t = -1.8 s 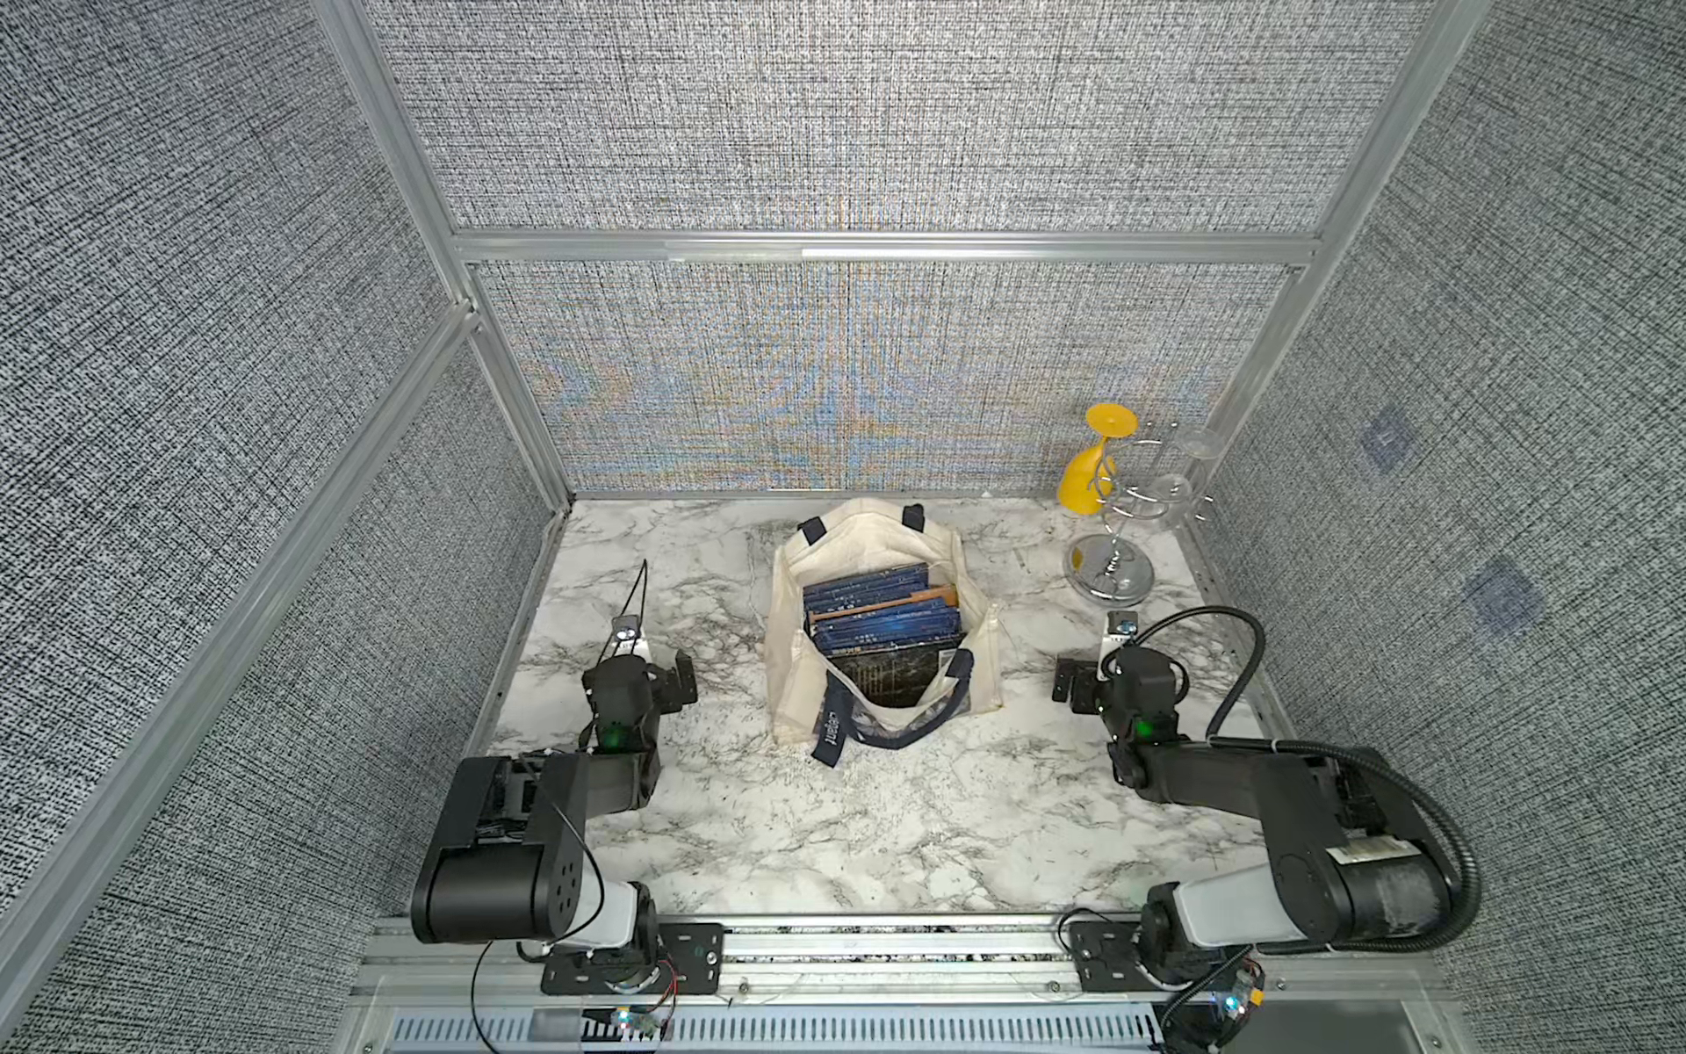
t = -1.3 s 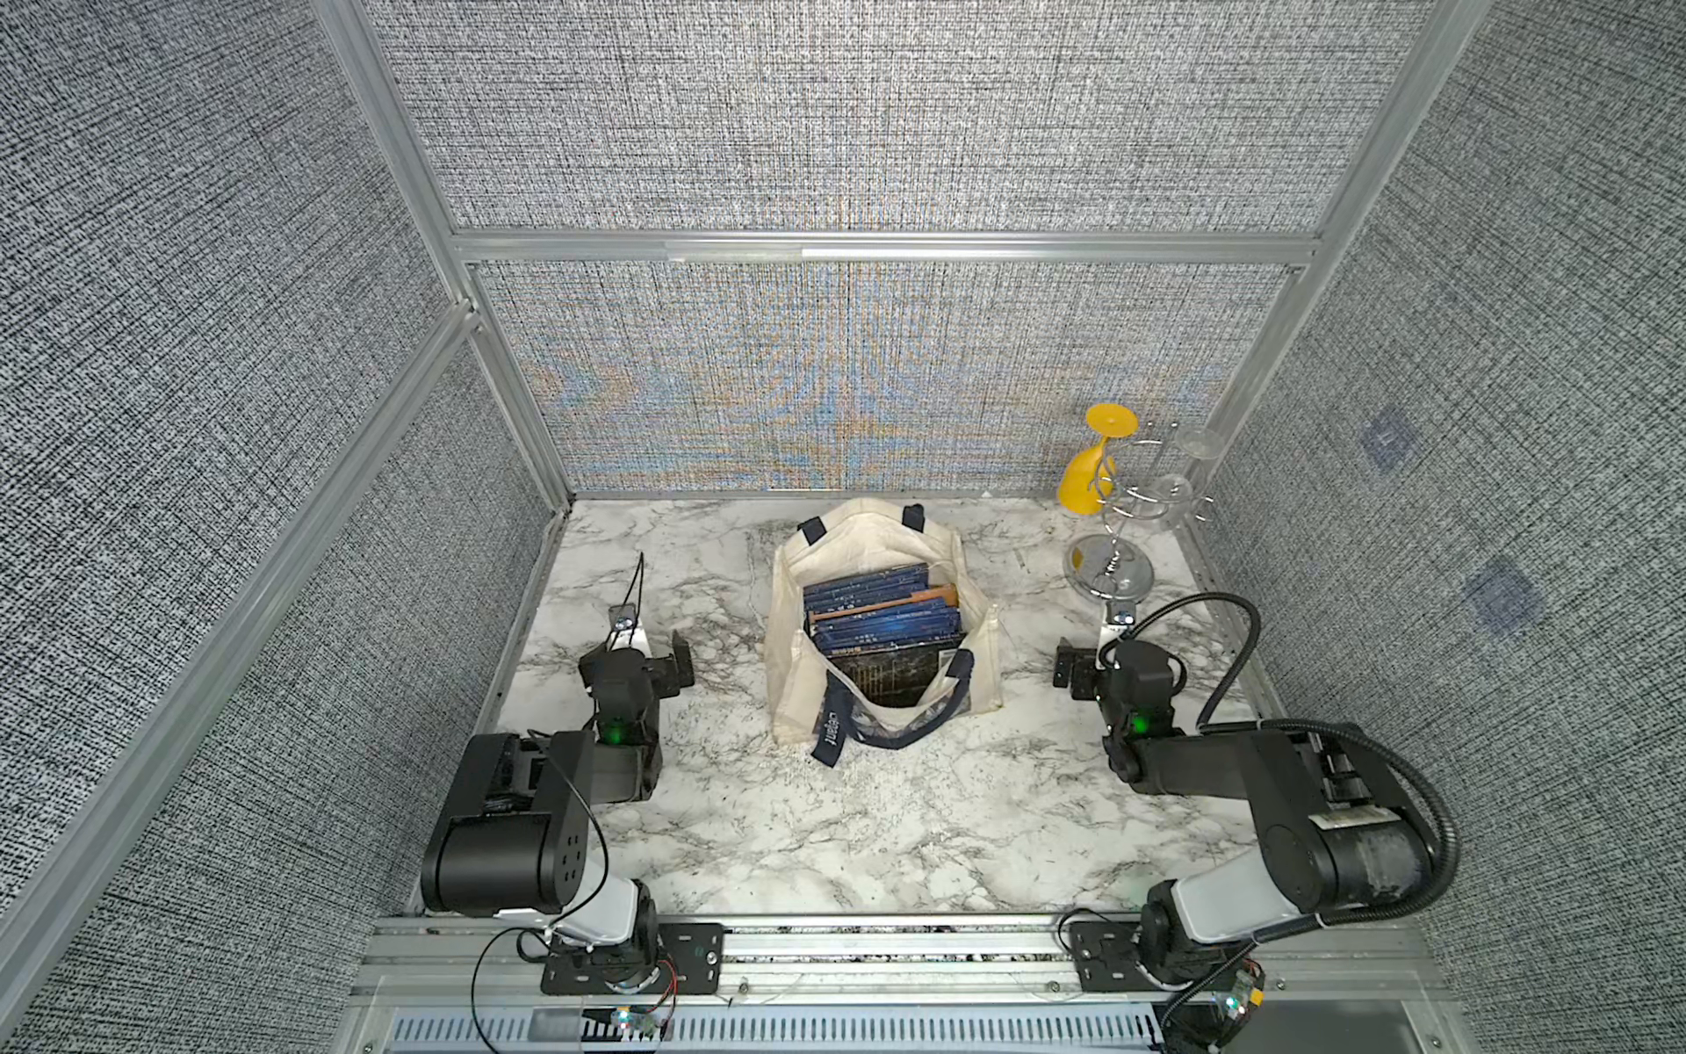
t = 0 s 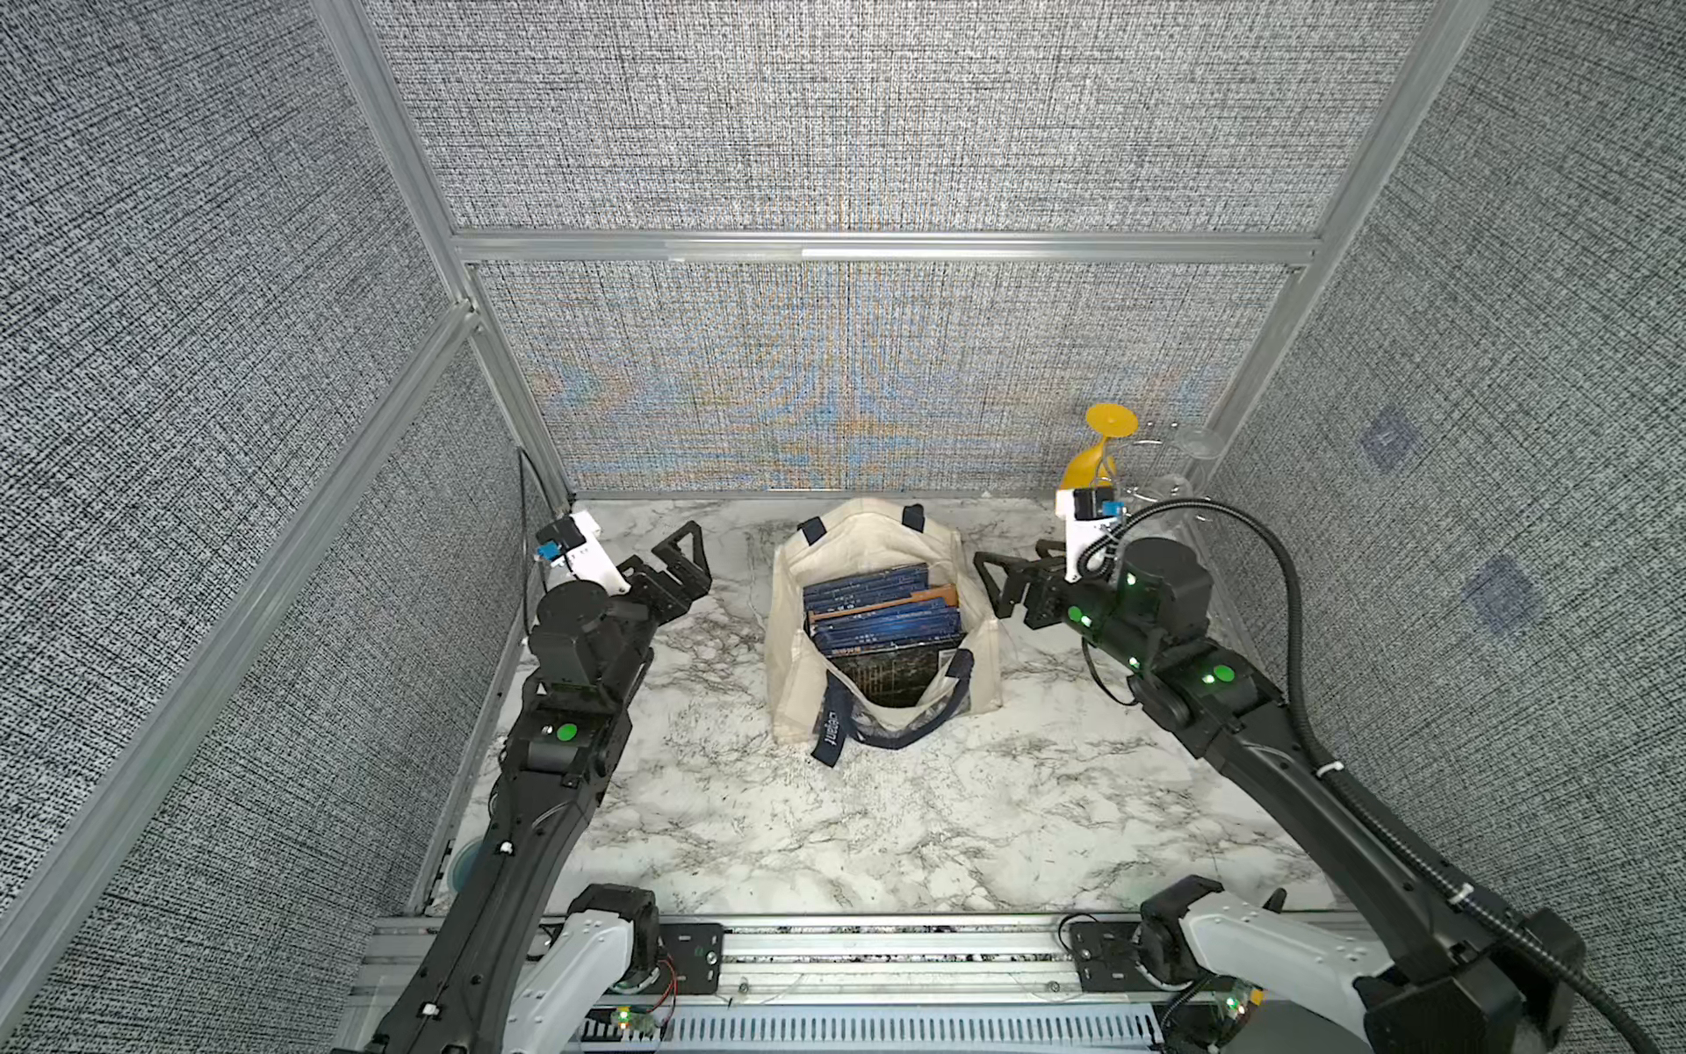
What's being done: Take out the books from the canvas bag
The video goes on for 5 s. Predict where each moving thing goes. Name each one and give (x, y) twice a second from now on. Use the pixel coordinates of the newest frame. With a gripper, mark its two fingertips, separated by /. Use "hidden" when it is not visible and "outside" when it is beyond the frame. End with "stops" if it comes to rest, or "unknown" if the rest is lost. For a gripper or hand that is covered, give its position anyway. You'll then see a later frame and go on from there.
cream canvas tote bag: (882, 627) (882, 627) (882, 627) (882, 630) (882, 635) (873, 622) (857, 571) (857, 601) (860, 613) stops
black book with orange lettering: (890, 675) (890, 675) (890, 675) (889, 676) (888, 677) (878, 655) (861, 613) (866, 640) (876, 651) (885, 661) (885, 661)
blue book with white barcode: (867, 585) (867, 585) (867, 585) (868, 586) (869, 588) (863, 570) (851, 535) (861, 560) (869, 564) stops
blue book with yellow label: (872, 598) (872, 598) (872, 598) (872, 598) (872, 598) (866, 581) (853, 545) (863, 571) (870, 578) stops
dark blue book: (875, 603) (875, 603) (875, 603) (875, 603) (875, 603) (868, 588) (856, 553) (866, 576) (873, 586) stops
book with orange spine: (882, 611) (882, 611) (882, 611) (882, 611) (880, 611) (874, 596) (861, 561) (868, 582) (875, 594) (882, 606) (882, 606)
bundle of thin blue books: (888, 630) (888, 630) (888, 630) (887, 630) (885, 630) (877, 612) (862, 582) (870, 611) (876, 624) (882, 638) (881, 638)
robot's left gripper: (640, 557)/(695, 527) (683, 575)/(749, 551) (744, 580)/(814, 570) (765, 598)/(811, 594) (785, 607)/(788, 607) (789, 597)/(792, 597) (780, 506)/(783, 506) (799, 622)/(802, 622) (810, 663)/(813, 663) (830, 655)/(832, 655) (833, 656)/(835, 657)
robot's right gripper: (975, 557)/(1032, 546) (927, 550)/(987, 536) (908, 557)/(966, 542) (916, 577)/(968, 564) (943, 588)/(953, 585) (932, 578)/(932, 578) (892, 484)/(892, 484) (918, 593)/(918, 593) (928, 616)/(928, 616) (927, 613)/(966, 616) (894, 695)/(934, 698)

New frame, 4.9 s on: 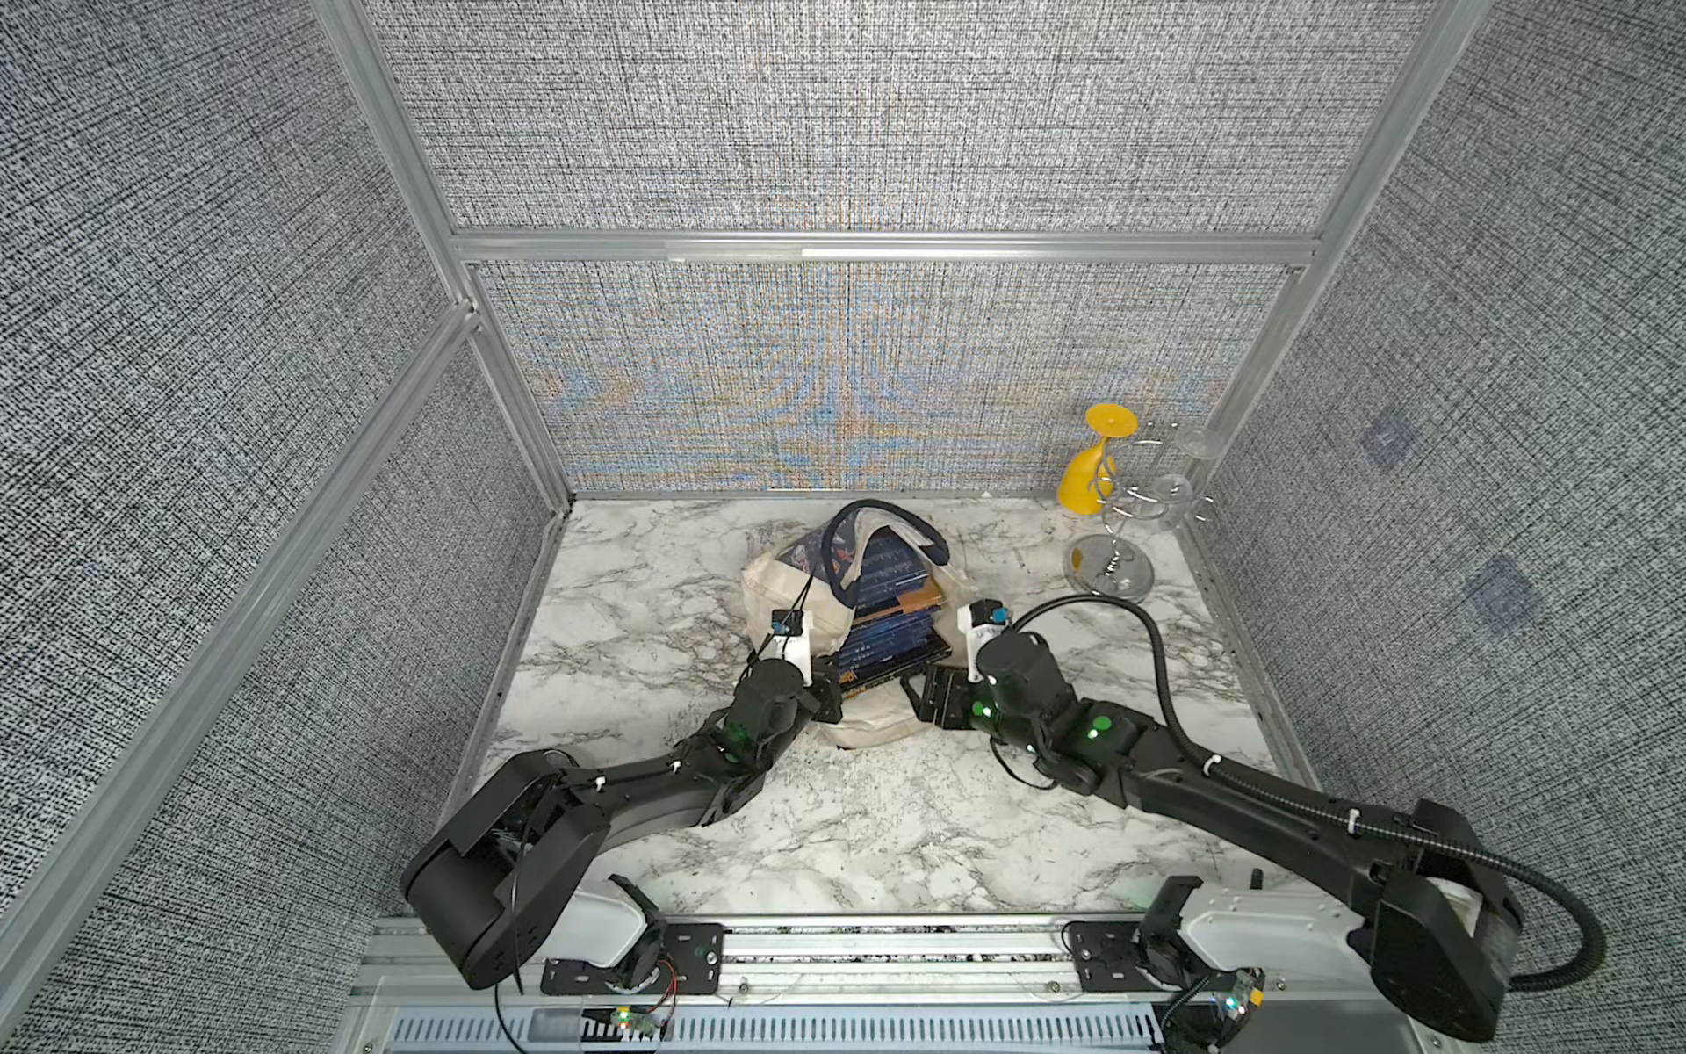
black book with orange lettering: (885, 661) (882, 661) (882, 661) (877, 662) (867, 665) (868, 667) (872, 670) (878, 669) (921, 653) (1037, 647) (1057, 665)
robot's left gripper: (835, 656)/(837, 657) (824, 655)/(827, 656) (821, 657)/(824, 658) (822, 657)/(825, 658) (820, 655)/(822, 655) (821, 657)/(823, 657) (818, 657)/(821, 657) (806, 650)/(808, 650) (797, 651)/(800, 651) (782, 650)/(784, 650) (778, 658)/(781, 658)
robot's right gripper: (903, 678)/(943, 681) (858, 705)/(890, 716) (869, 677)/(889, 694) (874, 666)/(884, 675) (875, 662)/(878, 664) (864, 671)/(881, 683) (867, 670)/(869, 672) (879, 681)/(884, 684) (917, 669)/(922, 669) (1049, 670)/(1054, 672) (1088, 697)/(1093, 701)

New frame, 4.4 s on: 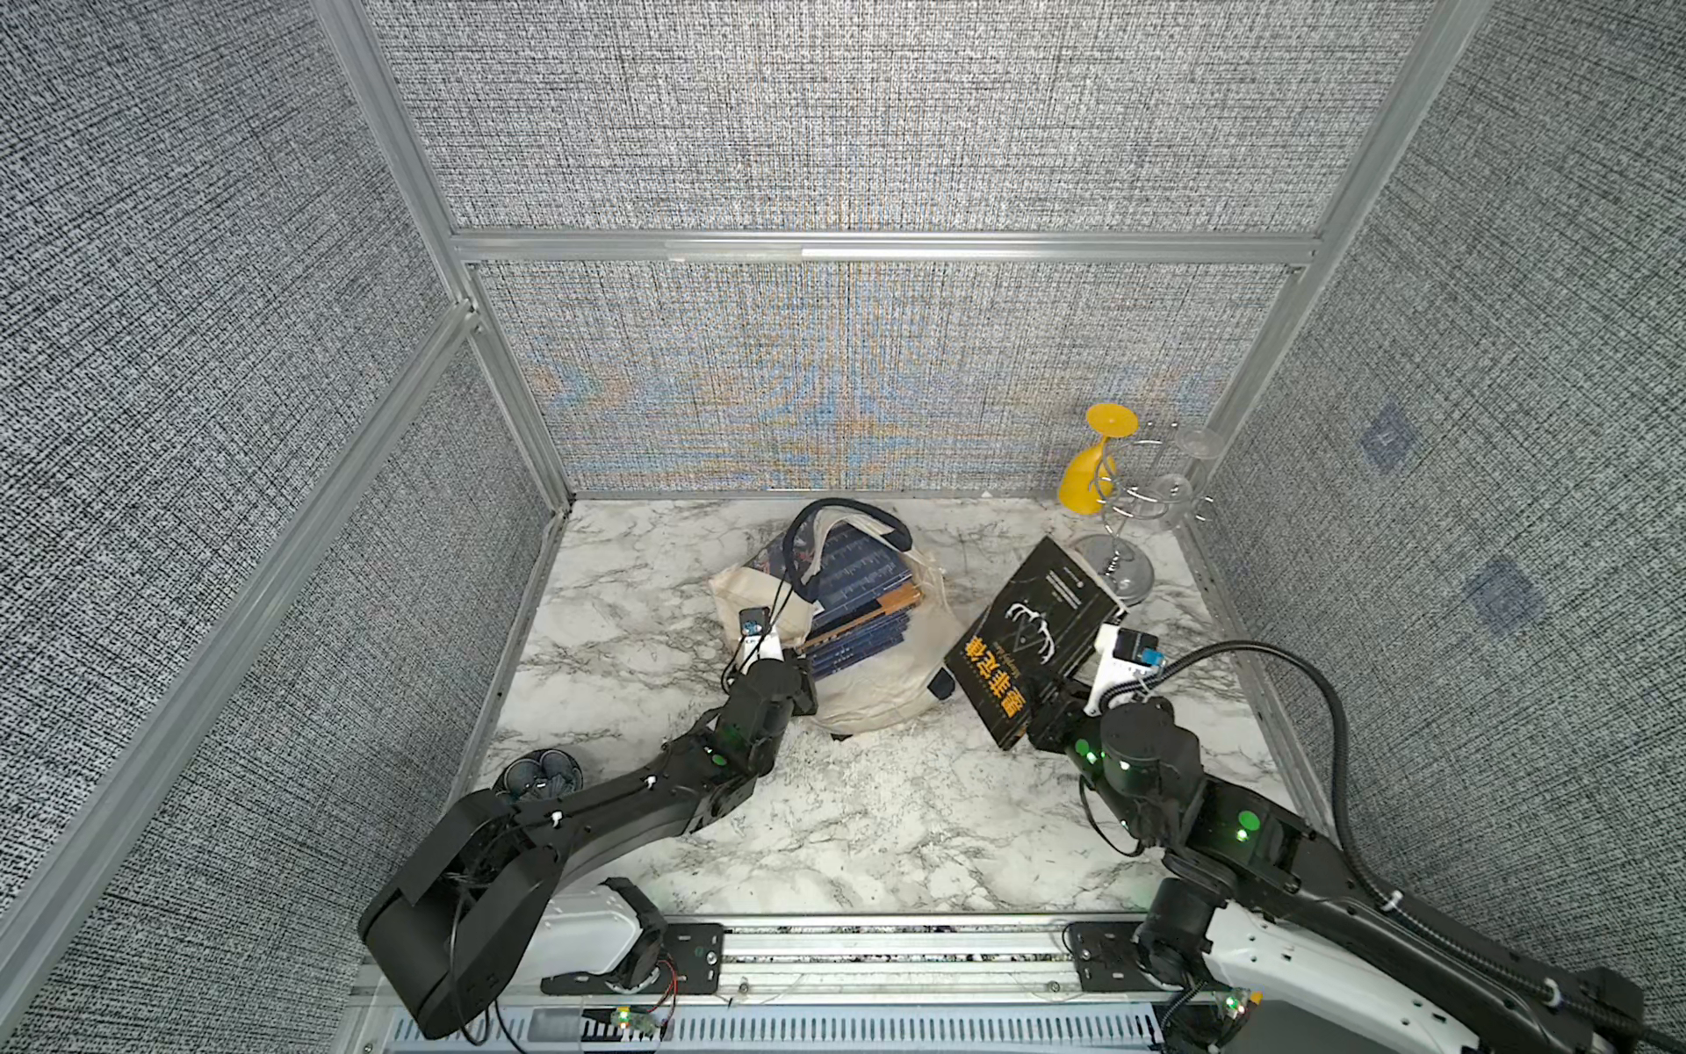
black book with orange lettering: (1033, 643) (1053, 661) (1073, 679) (1085, 681) (1084, 666) stops
robot's right gripper: (1028, 668)/(1034, 669) (1090, 693)/(1095, 696) (1077, 696)/(1080, 701) (1067, 694)/(1068, 700) (1078, 678)/(1081, 693) (1070, 670)/(1075, 687) (1068, 653)/(1088, 707) (996, 632)/(1034, 673) (830, 629)/(864, 648) (824, 605)/(849, 621) (832, 590)/(848, 600)

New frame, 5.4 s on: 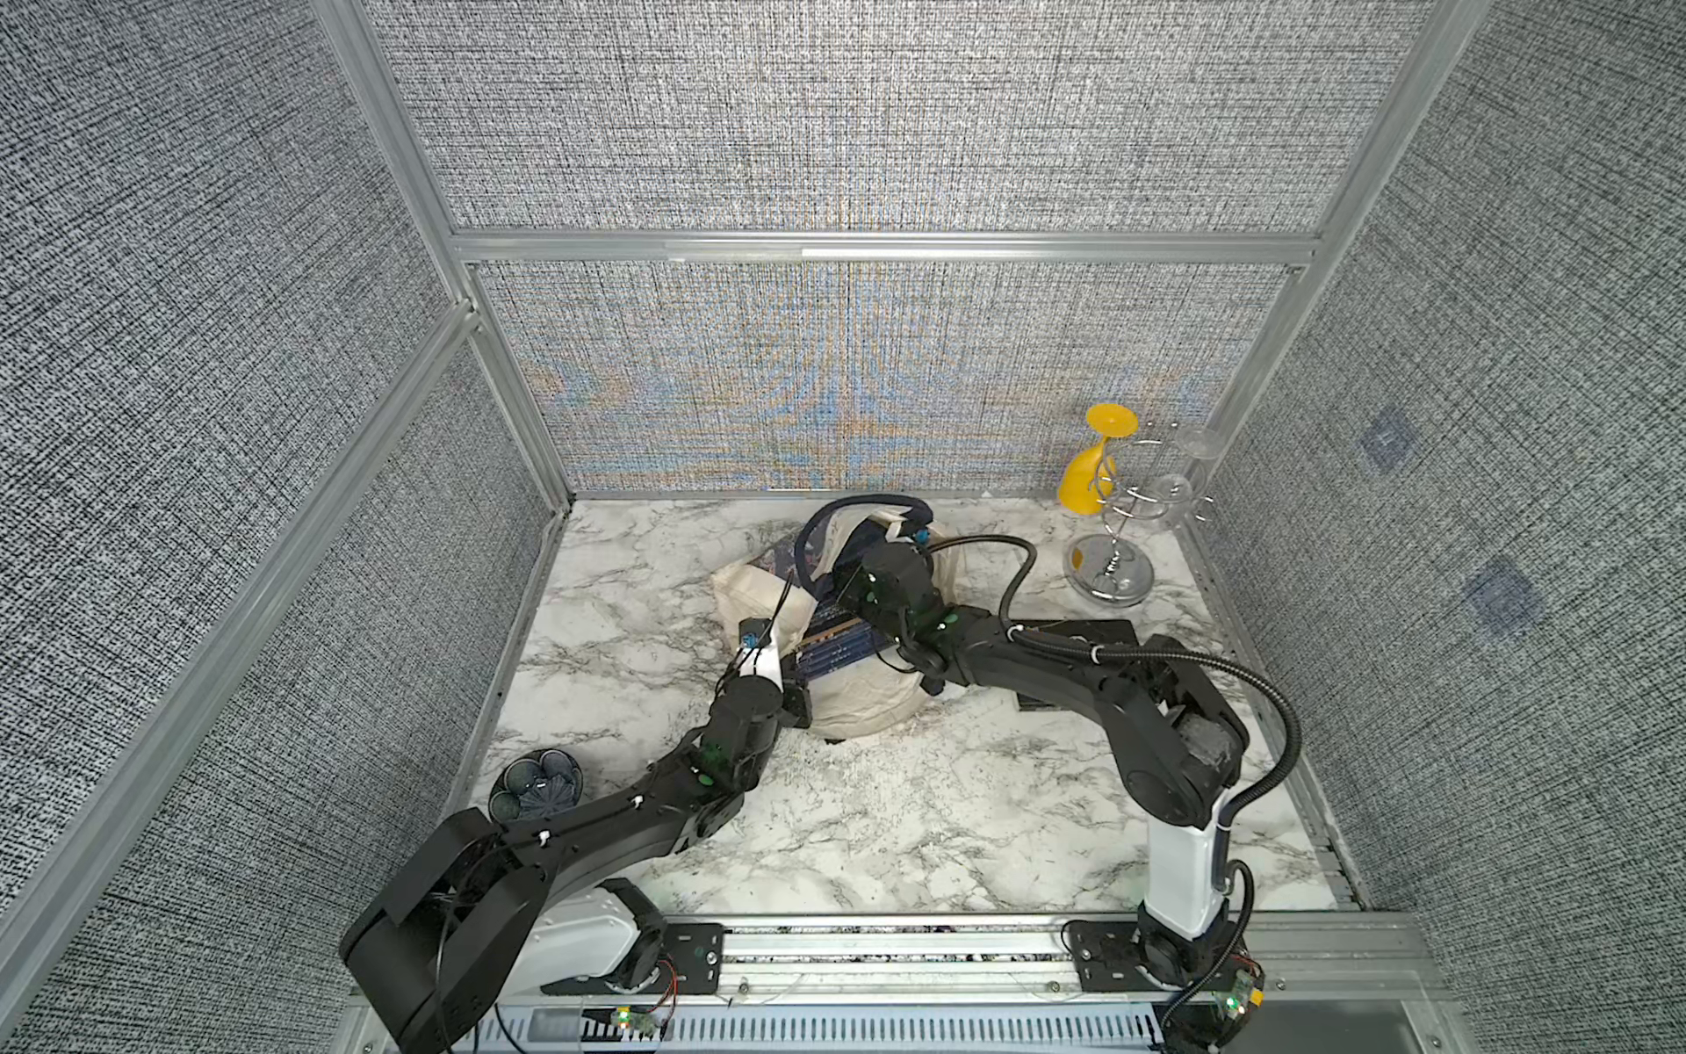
blue book with white barcode: (853, 567) (852, 565) (852, 567) (862, 582) (912, 598) (1023, 611) (1082, 640) (1090, 659) stops
robot's right gripper: (836, 570)/(848, 578) (820, 562)/(828, 568) (826, 577)/(829, 578) (855, 609)/(858, 610) (913, 626)/(916, 626) (1017, 629)/(1020, 629) (1077, 668)/(1079, 670) (1074, 677)/(1075, 679) (1069, 684)/(1069, 687) (1063, 676)/(1066, 694) (1065, 663)/(1078, 711)

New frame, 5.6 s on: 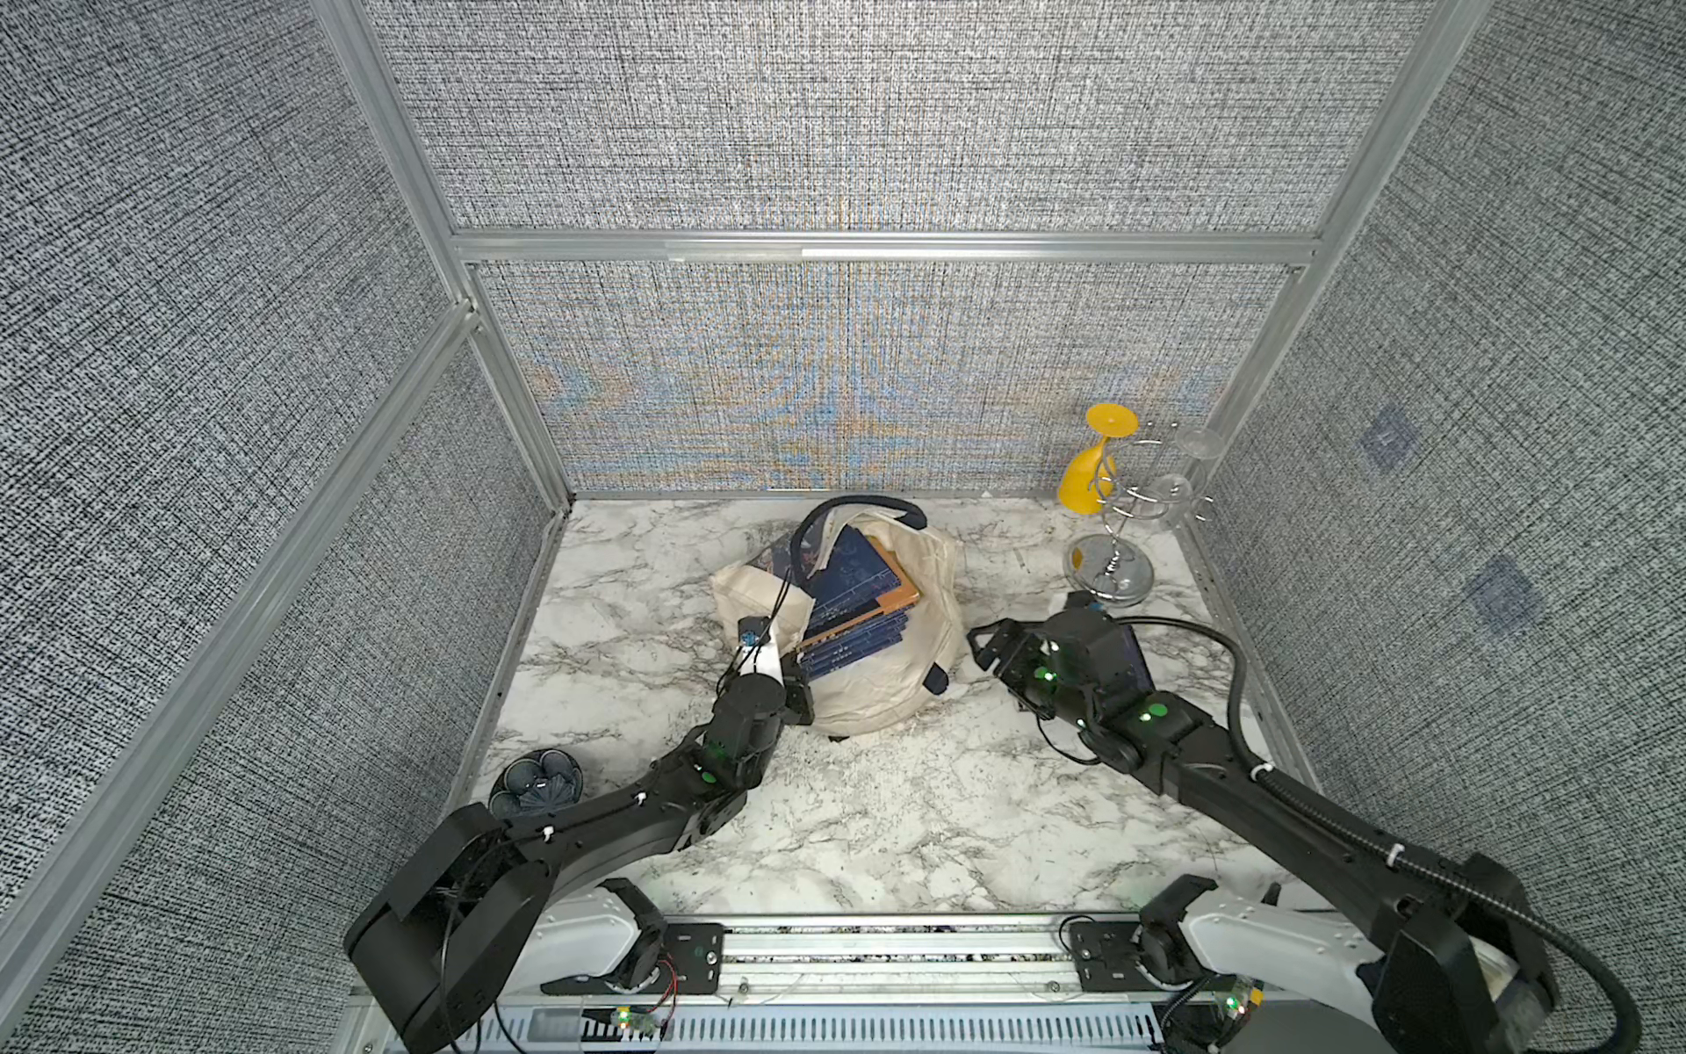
blue book with yellow label: (848, 577) (848, 577) (848, 577) (850, 577) (851, 577) (851, 577) (851, 577) (856, 577) (859, 598) (893, 608) (964, 617)
robot's right gripper: (969, 635)/(1006, 667) (843, 630)/(884, 647) (814, 605)/(848, 624) (823, 587)/(847, 603) (823, 567)/(838, 577) (816, 569)/(826, 577) (822, 573)/(824, 574) (827, 580)/(829, 581) (845, 597)/(847, 598) (882, 624)/(885, 625) (960, 628)/(963, 629)

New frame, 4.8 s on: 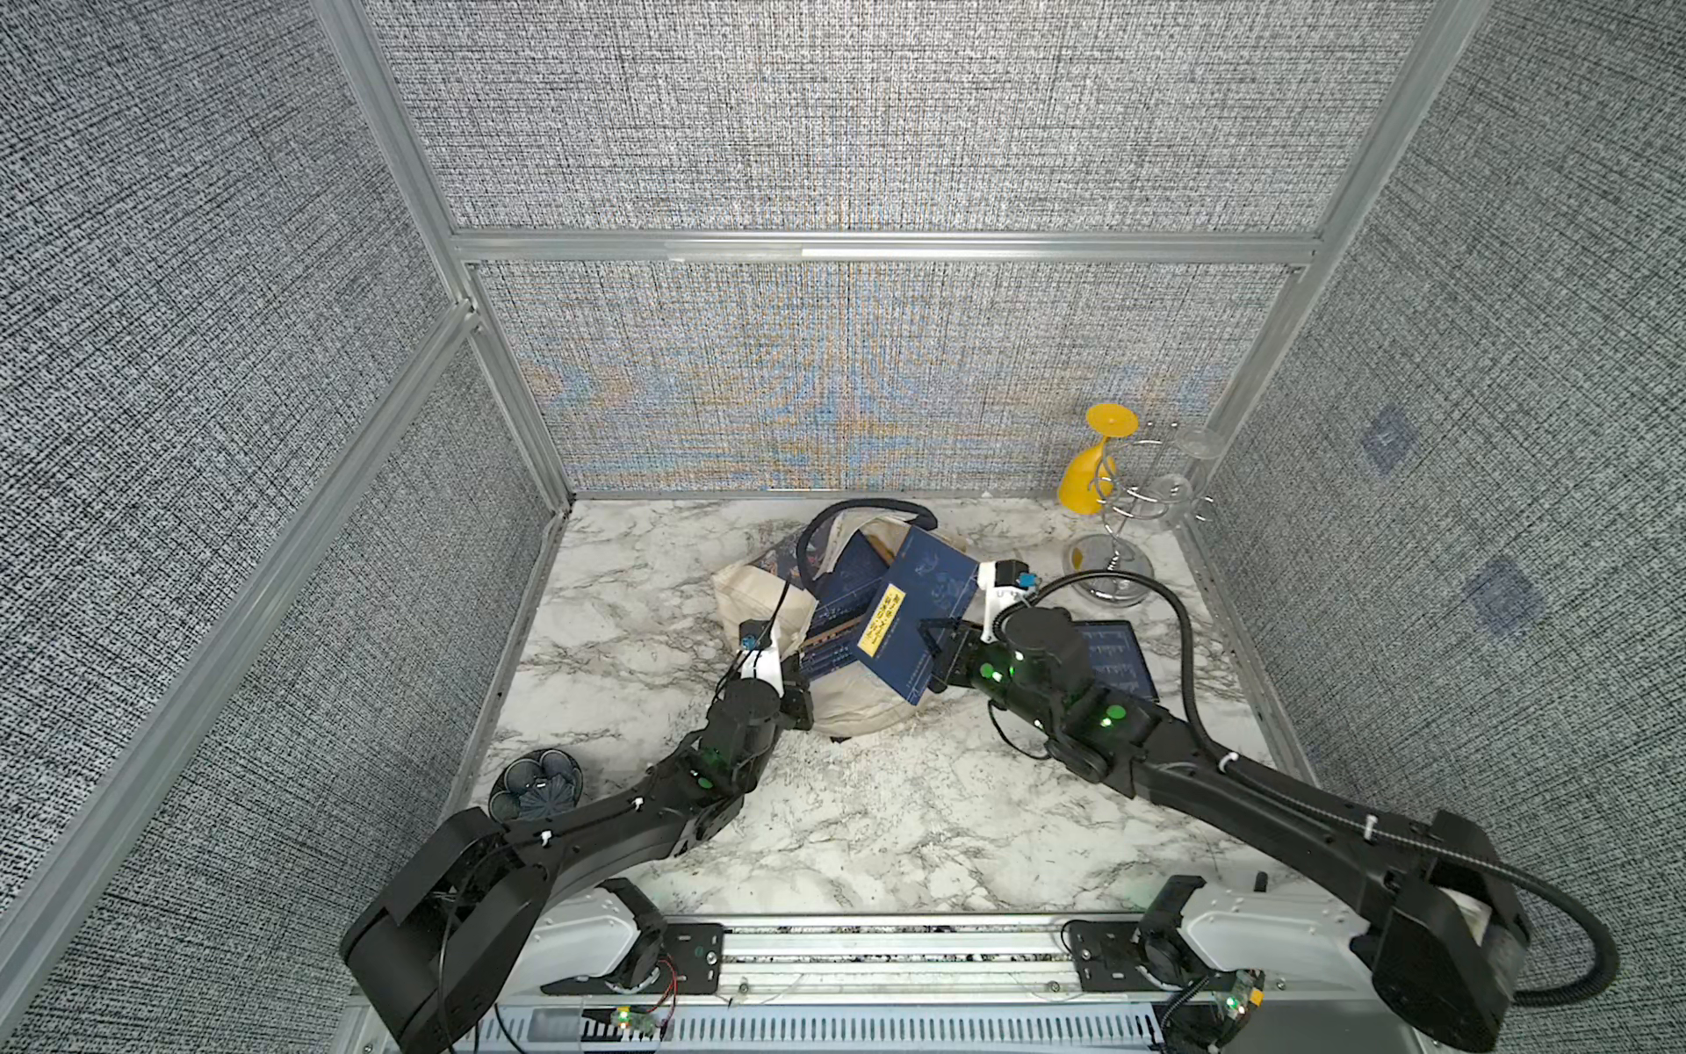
blue book with yellow label: (914, 614) (1039, 623) (1076, 650) (1084, 671) stops
robot's right gripper: (921, 624)/(924, 625) (1037, 635)/(1040, 636) (1091, 667)/(1093, 669) (1082, 687)/(1083, 690) (1079, 678)/(1080, 681) (1072, 674)/(1077, 692) (1068, 679)/(1080, 714) (1054, 659)/(1072, 695) (928, 636)/(956, 659) (840, 629)/(862, 644) (847, 624)/(864, 638)

